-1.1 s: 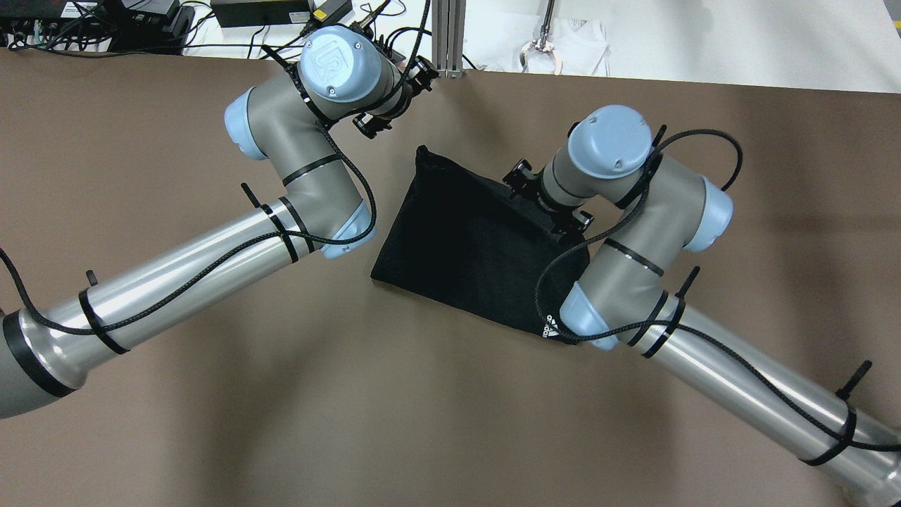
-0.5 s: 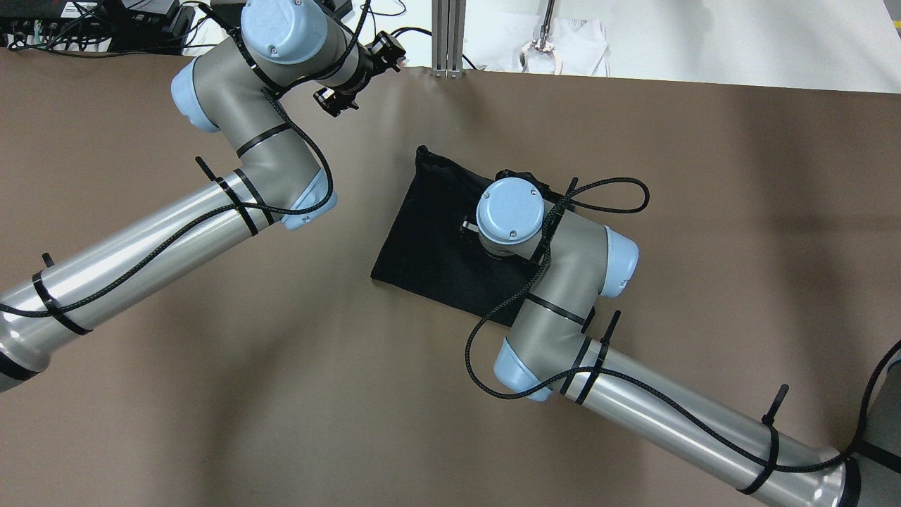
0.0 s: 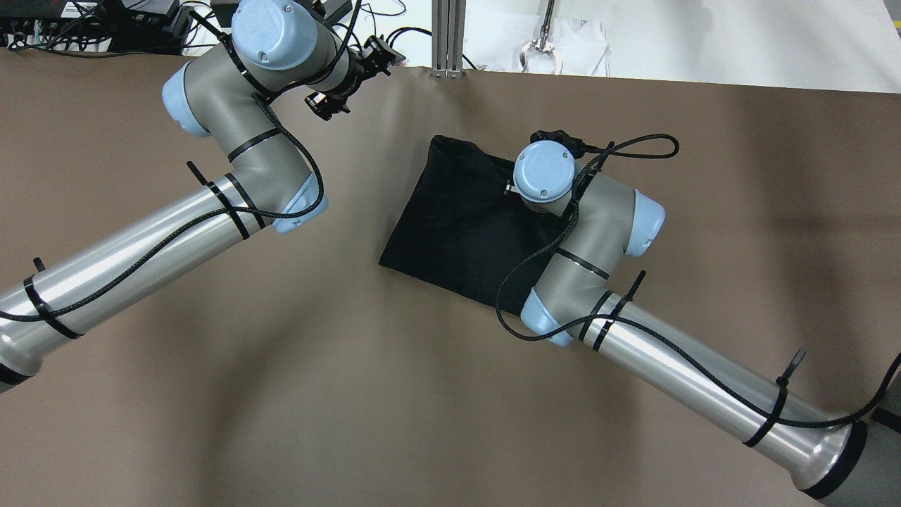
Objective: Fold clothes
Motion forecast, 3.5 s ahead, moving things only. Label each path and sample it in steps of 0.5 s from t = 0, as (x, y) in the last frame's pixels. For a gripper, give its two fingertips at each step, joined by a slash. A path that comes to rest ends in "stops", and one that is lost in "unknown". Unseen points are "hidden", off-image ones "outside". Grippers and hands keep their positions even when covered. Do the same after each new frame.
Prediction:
robot's left gripper: (349, 106)/(385, 72) (340, 108)/(377, 74) (307, 118)/(348, 89) (141, 126)/(194, 126) outside outside outside outside
robot's right gripper: (527, 199)/(570, 210) (558, 170)/(601, 181) (599, 151)/(645, 159) (729, 135)/(783, 129) outside outside outside outside

